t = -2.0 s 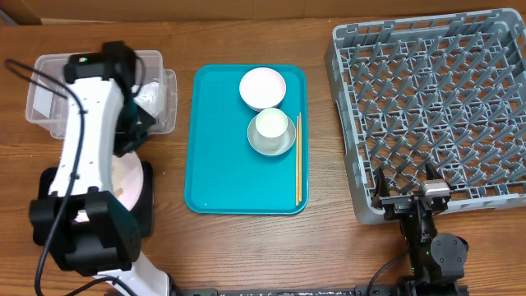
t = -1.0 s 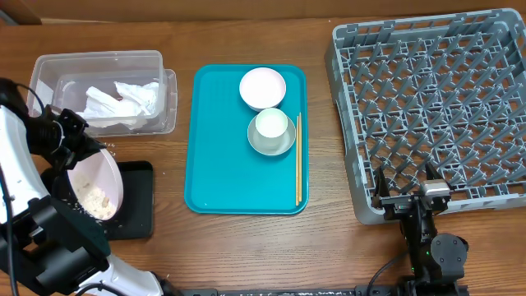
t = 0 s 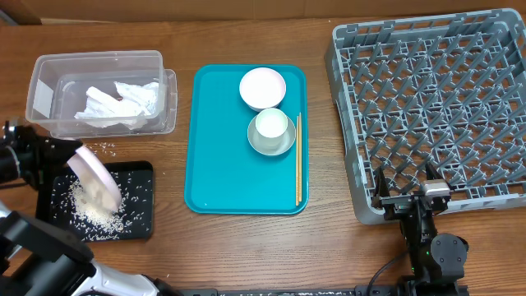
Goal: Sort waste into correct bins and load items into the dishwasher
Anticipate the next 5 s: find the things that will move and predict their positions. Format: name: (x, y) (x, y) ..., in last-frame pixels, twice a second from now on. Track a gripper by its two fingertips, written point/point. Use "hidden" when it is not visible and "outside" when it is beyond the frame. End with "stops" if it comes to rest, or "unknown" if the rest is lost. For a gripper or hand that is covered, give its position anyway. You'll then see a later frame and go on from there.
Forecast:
large white plate: (93, 174) (81, 170) (82, 171) (82, 173) (102, 173) (185, 155) (221, 151) (212, 157) (211, 166) (214, 170) (214, 170)
robot's left gripper: (81, 144)/(81, 144) (69, 145)/(69, 145) (68, 144)/(68, 144) (67, 146)/(67, 146) (98, 144)/(98, 144) (193, 132)/(193, 132) (247, 142)/(247, 142) (241, 149)/(241, 149) (244, 162)/(244, 162) (237, 160)/(248, 158) (173, 119)/(173, 118)

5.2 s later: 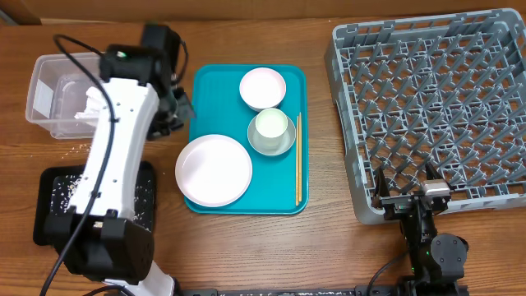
large white plate: (214, 170) (214, 170) (214, 170) (215, 170) (215, 170) (215, 170) (215, 170) (225, 172) stops
robot's left gripper: (175, 133)/(176, 133) (232, 170)/(232, 170) (249, 180)/(249, 180) (249, 177)/(249, 177) (242, 165)/(242, 165) (244, 165)/(244, 165) (250, 170)/(250, 169) (252, 178)/(252, 177) (267, 174)/(267, 174) (253, 147)/(253, 147) (158, 134)/(188, 119)

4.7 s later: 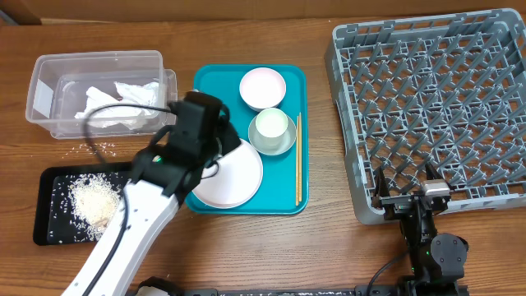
robot's left gripper: (219, 134)/(228, 128) (113, 148)/(151, 120) (87, 166)/(117, 130) stops
robot's right gripper: (379, 168)/(425, 163) (382, 167)/(428, 164) (337, 220)/(368, 177) (408, 195)/(449, 160) (361, 93)/(399, 64) (238, 102)/(269, 79) (219, 127)/(248, 103) (241, 122)/(263, 114) (248, 120)/(270, 117) (250, 129)/(268, 127) (256, 132)/(268, 130)

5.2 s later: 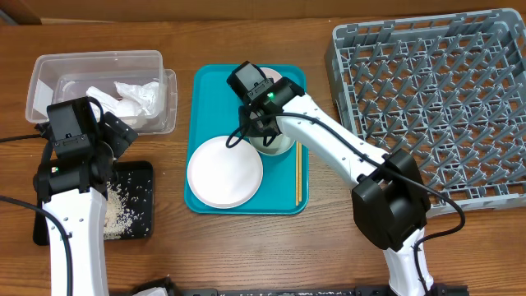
white cup: (271, 126) (271, 126) (271, 126) (272, 124) hidden (415, 39) (385, 46) (383, 61) (386, 65) (400, 71) (401, 77)
robot's right gripper: (254, 128)/(263, 127) (253, 128)/(261, 127) (256, 130)/(259, 129) (255, 111)/(255, 111) (330, 55)/(330, 55) (417, 28)/(417, 28) (395, 40)/(395, 40) (398, 51)/(398, 51) (397, 58)/(397, 58) (418, 72)/(419, 79) (438, 54)/(445, 65)

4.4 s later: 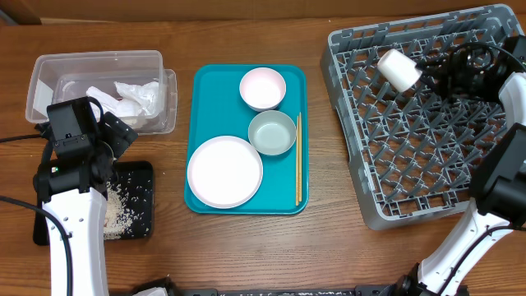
white cup: (399, 70) (401, 76) (402, 81) (404, 84) (406, 87) (408, 87) (411, 86) stops
robot's right gripper: (416, 68)/(416, 75) (440, 59)/(445, 70) (392, 53)/(395, 54) (401, 73)/(401, 73) (417, 70)/(417, 70) (343, 89)/(375, 91) (336, 112)/(364, 108) (340, 119)/(356, 117) (341, 117)/(349, 116) (343, 109)/(348, 110) (342, 104)/(348, 105)

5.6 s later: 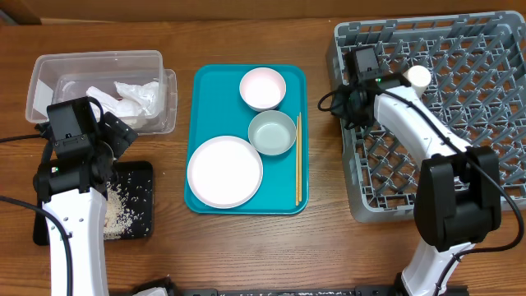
grey bowl: (272, 133) (272, 133) (272, 133) (272, 133) (272, 133) (274, 134) (294, 127) (359, 97) (394, 89) (394, 102) (399, 108)
robot's right gripper: (337, 108)/(350, 113) (315, 75)/(341, 79) (259, 102)/(279, 104) (242, 120)/(259, 123) (246, 123)/(263, 126) (253, 131)/(258, 132) (256, 129)/(257, 129) (336, 84)/(336, 84) (399, 63)/(399, 63) (392, 87)/(392, 87) (414, 89)/(414, 89)

